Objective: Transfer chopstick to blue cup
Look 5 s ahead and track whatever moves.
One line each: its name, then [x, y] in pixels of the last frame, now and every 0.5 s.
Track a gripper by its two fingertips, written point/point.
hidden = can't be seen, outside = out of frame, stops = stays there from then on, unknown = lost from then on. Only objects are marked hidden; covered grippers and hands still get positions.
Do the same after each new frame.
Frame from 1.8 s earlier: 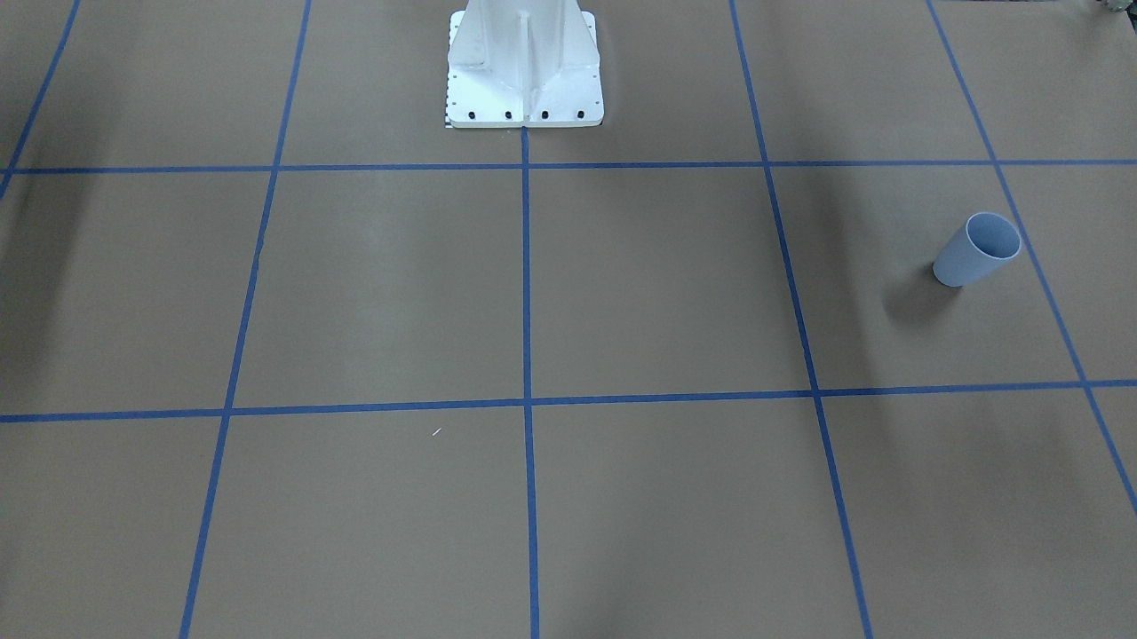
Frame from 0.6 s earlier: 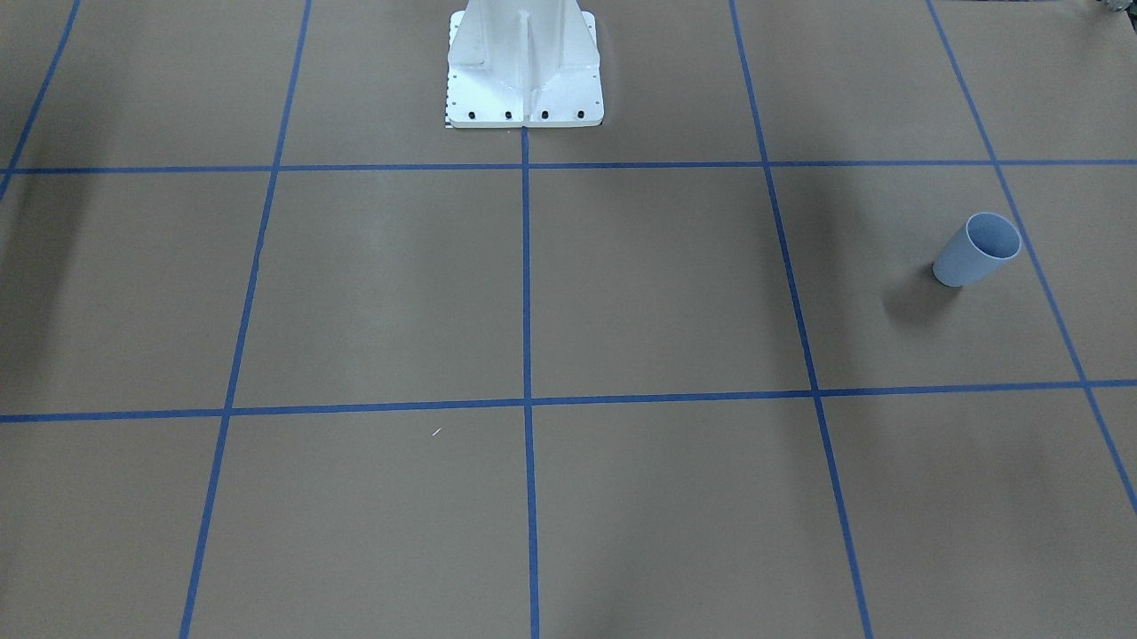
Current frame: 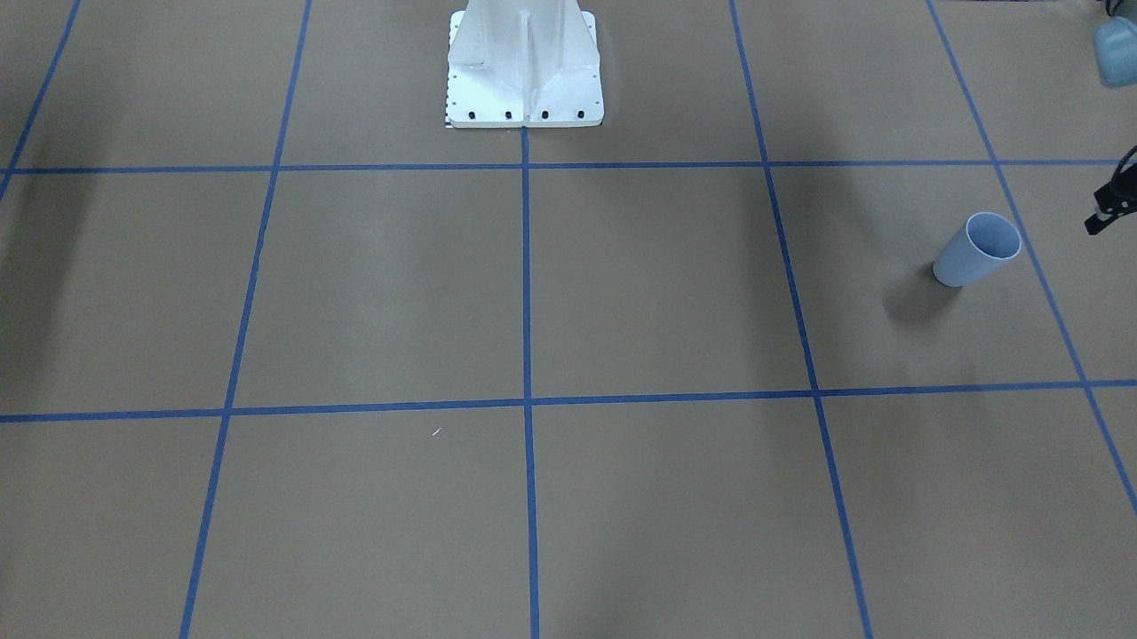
blue cup: [975, 250] [975, 250] [975, 250] [970, 246] [964, 241] [917, 242] [762, 258] [644, 274] [602, 293] [560, 313] [529, 327]
robot's left gripper: outside/[1094, 236] [1068, 232]/[1010, 228] [1056, 245]/[1000, 243] [1030, 246]/[976, 242] [1000, 247]/[985, 246] [981, 239]/[979, 239] [856, 244]/[852, 245] [631, 278]/[628, 279] [564, 316]/[561, 317] [554, 313]/[542, 316] [571, 295]/[513, 310]

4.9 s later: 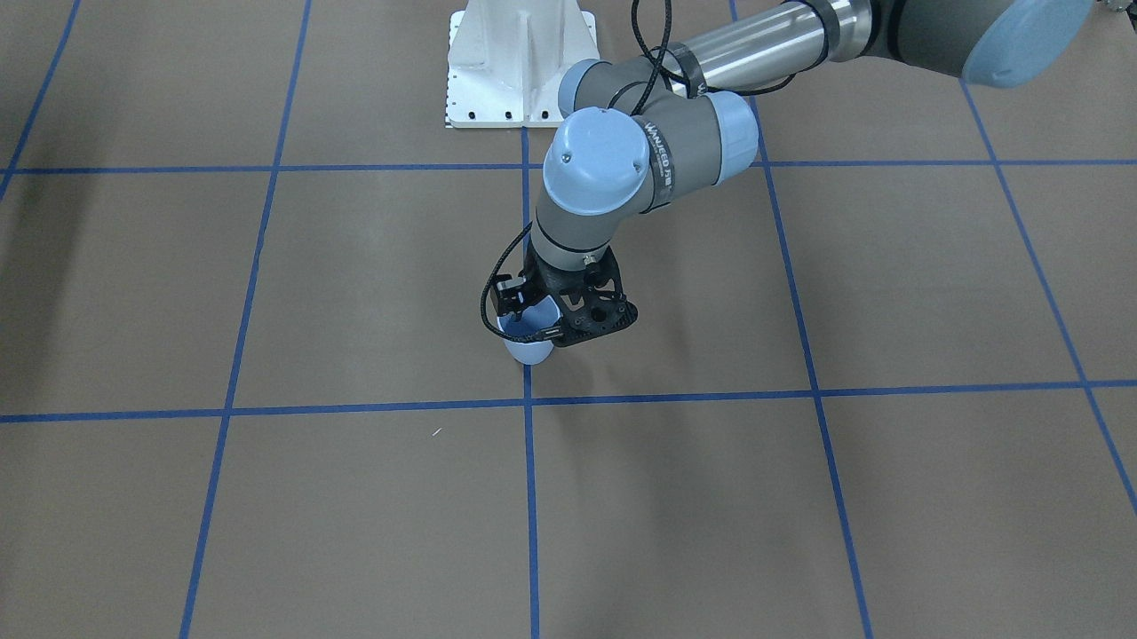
robot's left gripper: [565, 300]/[516, 313] [592, 285]/[524, 303] [605, 279]/[538, 296] [611, 277]/[544, 294] stops

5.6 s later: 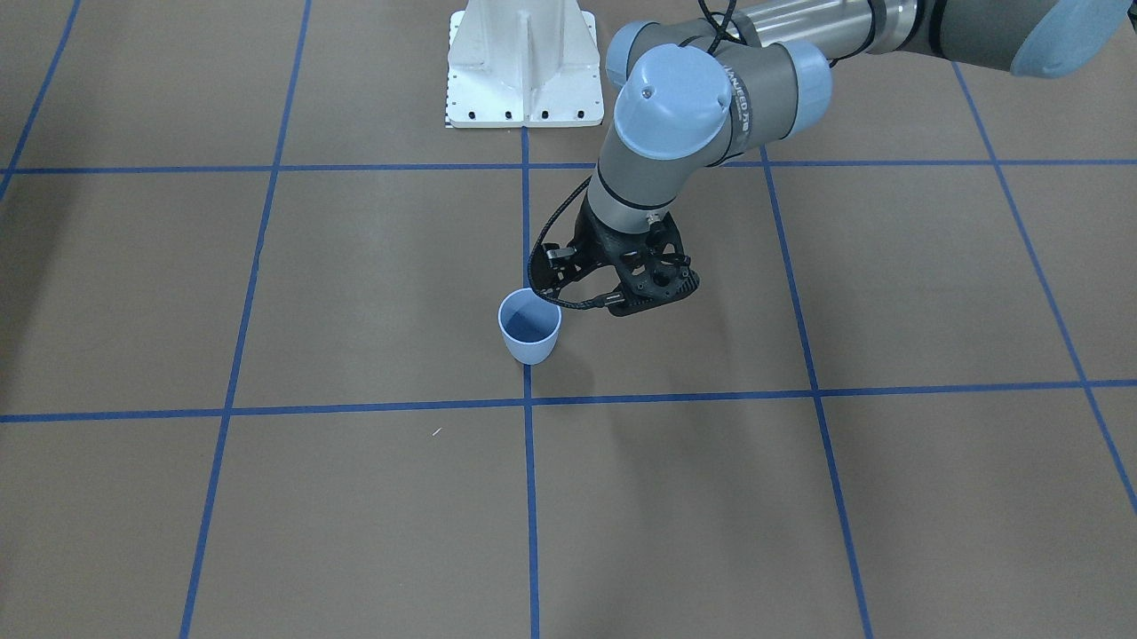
pink chopstick: hidden hidden hidden hidden hidden [206, 211] [295, 224] [420, 243] [497, 260] [524, 277] [529, 296]
robot's left gripper: [616, 276]/[550, 293] [621, 277]/[556, 293] [628, 275]/[563, 290] [664, 290]/[595, 299] [813, 323]/[739, 321] [977, 345]/[898, 339] [1126, 367]/[1041, 351] outside/[1072, 353] stops
robot's right gripper: outside outside outside outside outside [87, 196]/[77, 197] [292, 189]/[283, 189] [420, 209]/[410, 209] [510, 255]/[501, 255] [533, 264]/[525, 265] [530, 281]/[522, 282]

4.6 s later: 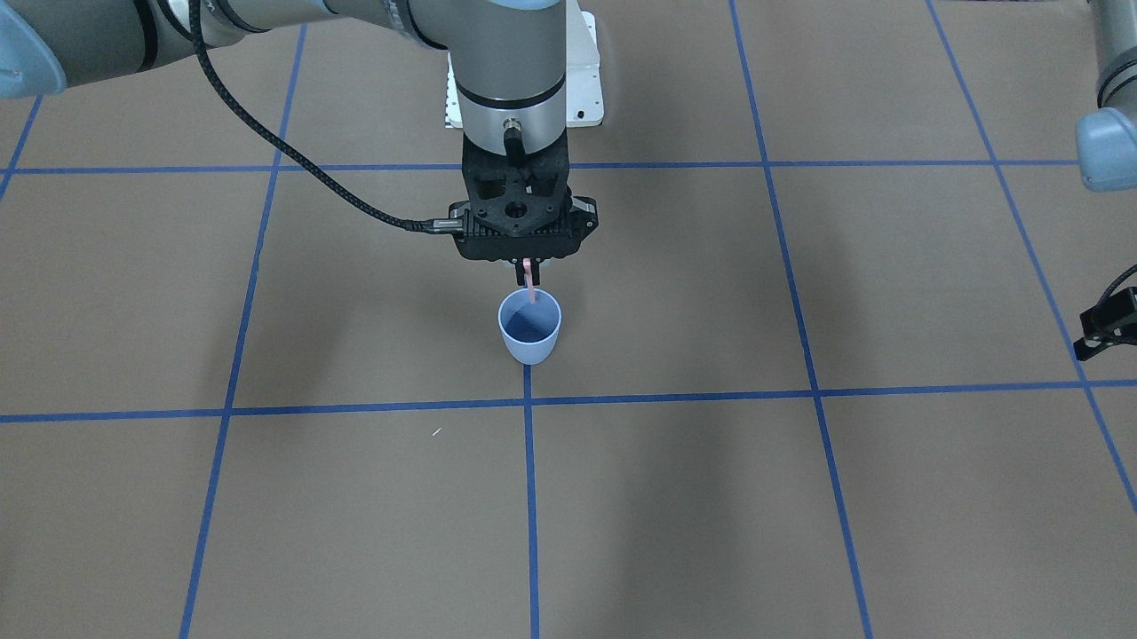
pink chopstick: [529, 280] [528, 300] [529, 317] [534, 331] stops
robot's left gripper: outside/[1078, 356] outside/[1079, 357] outside/[1079, 357] outside/[1079, 357] outside/[1093, 357] outside/[1102, 337] outside outside outside outside outside
robot's right gripper: [532, 266]/[524, 266] [530, 283]/[522, 284] [536, 286]/[521, 287] [562, 282]/[496, 288] [506, 301]/[416, 306] [277, 315]/[182, 321] [40, 285]/outside outside outside outside outside

